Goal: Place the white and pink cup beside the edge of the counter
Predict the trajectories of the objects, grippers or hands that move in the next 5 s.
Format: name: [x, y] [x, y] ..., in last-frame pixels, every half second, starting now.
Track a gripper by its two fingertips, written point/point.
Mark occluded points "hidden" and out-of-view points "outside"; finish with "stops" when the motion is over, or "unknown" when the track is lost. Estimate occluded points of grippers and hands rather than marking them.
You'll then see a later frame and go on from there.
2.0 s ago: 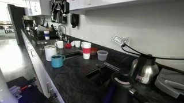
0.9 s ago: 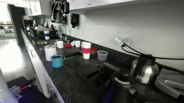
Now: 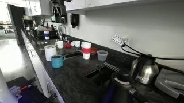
gripper: [63, 24]/[58, 23] [66, 31]/[63, 30] [65, 32]/[63, 30] [68, 38]/[69, 34] [70, 41]/[71, 37] [70, 41]/[72, 36] [75, 45]/[77, 40] [79, 47]/[81, 42] [81, 48]/[83, 44] [84, 48]/[86, 43] [83, 47]/[85, 43]

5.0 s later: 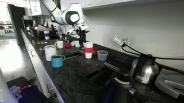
white cup with pink sleeve: [89, 50] [89, 50] [89, 50] [89, 50] [88, 50] [88, 50] [87, 49] [83, 48] [79, 50] [74, 56] [70, 59]
gripper: [83, 47]/[85, 43] [84, 46]/[85, 41] [84, 46]/[86, 42] [86, 47]/[88, 43] [86, 49]/[87, 45] [86, 49]/[87, 47] [87, 48]/[87, 48] [82, 47]/[83, 46] [78, 47]/[78, 46] [72, 51]/[72, 51] [70, 54]/[70, 54]

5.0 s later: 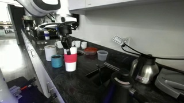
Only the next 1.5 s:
white cup with pink sleeve: [70, 59] [68, 60] [66, 63] [66, 64]
gripper: [70, 54]/[70, 54] [67, 55]/[68, 55] [66, 56]/[68, 54] [65, 55]/[68, 52]

